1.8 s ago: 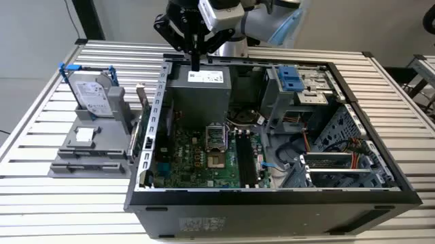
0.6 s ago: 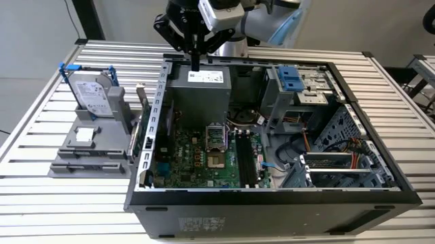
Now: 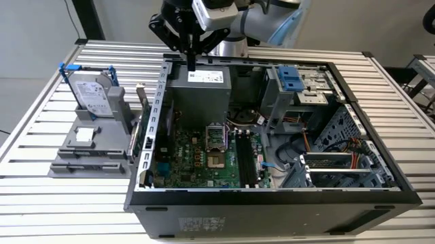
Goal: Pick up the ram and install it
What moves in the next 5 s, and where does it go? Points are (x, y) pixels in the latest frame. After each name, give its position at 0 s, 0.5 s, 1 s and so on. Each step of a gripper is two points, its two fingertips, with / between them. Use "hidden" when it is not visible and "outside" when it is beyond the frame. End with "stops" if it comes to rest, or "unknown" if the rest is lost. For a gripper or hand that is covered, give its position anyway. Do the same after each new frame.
gripper: (193, 69)/(193, 69) (187, 69)/(187, 69) (182, 69)/(182, 69) (176, 68)/(176, 68) (168, 68)/(168, 68) (160, 68)/(160, 68) (151, 68)/(151, 68) (144, 68)/(144, 68) (136, 67)/(136, 67) (127, 67)/(127, 67) (115, 67)/(115, 67)

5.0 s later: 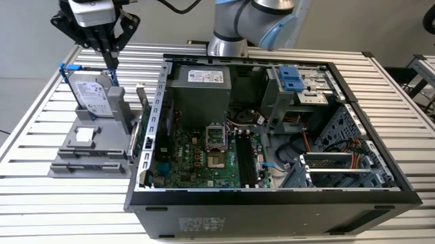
gripper: (115, 67)/(115, 67) (104, 66)/(104, 66) (93, 66)/(93, 66) (83, 66)/(83, 66) (75, 66)/(75, 66) (69, 65)/(69, 65) (65, 65)/(65, 65) (64, 66)/(64, 66) (60, 72)/(60, 72) (55, 79)/(55, 79) (52, 85)/(52, 85)

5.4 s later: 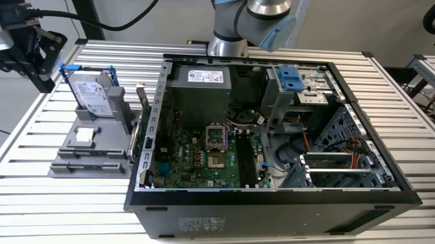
gripper: (49, 89)/(49, 89) (48, 90)/(48, 90) (48, 91)/(48, 91) (46, 94)/(46, 94) (43, 99)/(43, 99) (42, 102)/(42, 102) stops

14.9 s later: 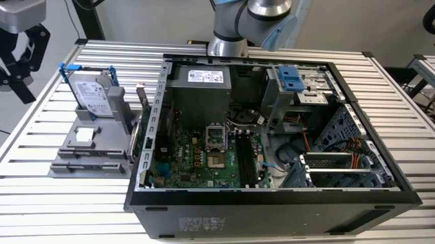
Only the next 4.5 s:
gripper: (29, 100)/(29, 100) (30, 99)/(30, 99) (31, 98)/(31, 98) (32, 95)/(32, 95) (33, 92)/(33, 92) (33, 91)/(33, 91) (32, 91)/(32, 91) stops

